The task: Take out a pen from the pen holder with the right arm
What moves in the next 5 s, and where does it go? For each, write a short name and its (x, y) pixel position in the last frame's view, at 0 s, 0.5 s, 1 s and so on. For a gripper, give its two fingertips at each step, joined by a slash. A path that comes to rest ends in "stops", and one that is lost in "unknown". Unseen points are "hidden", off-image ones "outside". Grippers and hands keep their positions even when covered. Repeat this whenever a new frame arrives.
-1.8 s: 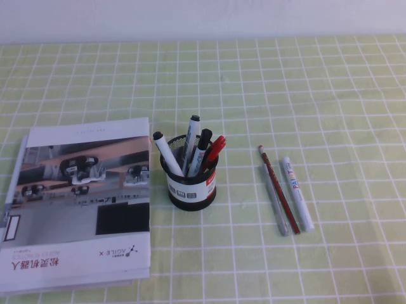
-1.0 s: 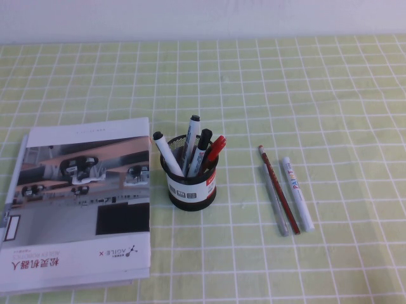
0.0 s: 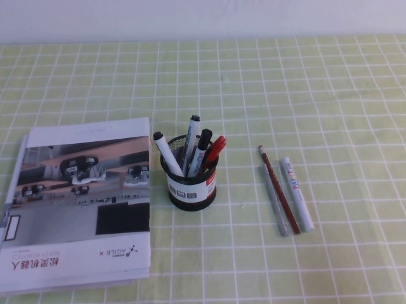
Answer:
white marker with black cap: (174, 166) (174, 166) (174, 166) (174, 166) (174, 166) hidden hidden hidden hidden (174, 134) (191, 91)
black robot gripper: outside (395, 210)/(396, 196) (246, 213)/(243, 185) (204, 184)/(214, 158) (162, 154)/(185, 132) (146, 143)/(171, 123) (146, 143)/(162, 128) (151, 145)/(161, 134) (151, 140)/(162, 132) (148, 107)/(161, 98) (160, 50)/(178, 40)

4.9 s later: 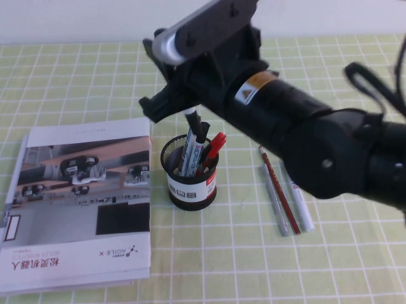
white marker with black cap: (180, 85) (234, 114) (287, 142) (277, 166) (266, 190) (261, 200) stops
black robot gripper: (148, 44)/(166, 34) (209, 72)/(224, 61) (270, 100)/(281, 89) (260, 130)/(272, 122) (250, 160)/(263, 155) (246, 171)/(260, 168) (244, 165)/(261, 162) (270, 167)/(281, 161) (351, 212)/(347, 199) outside outside

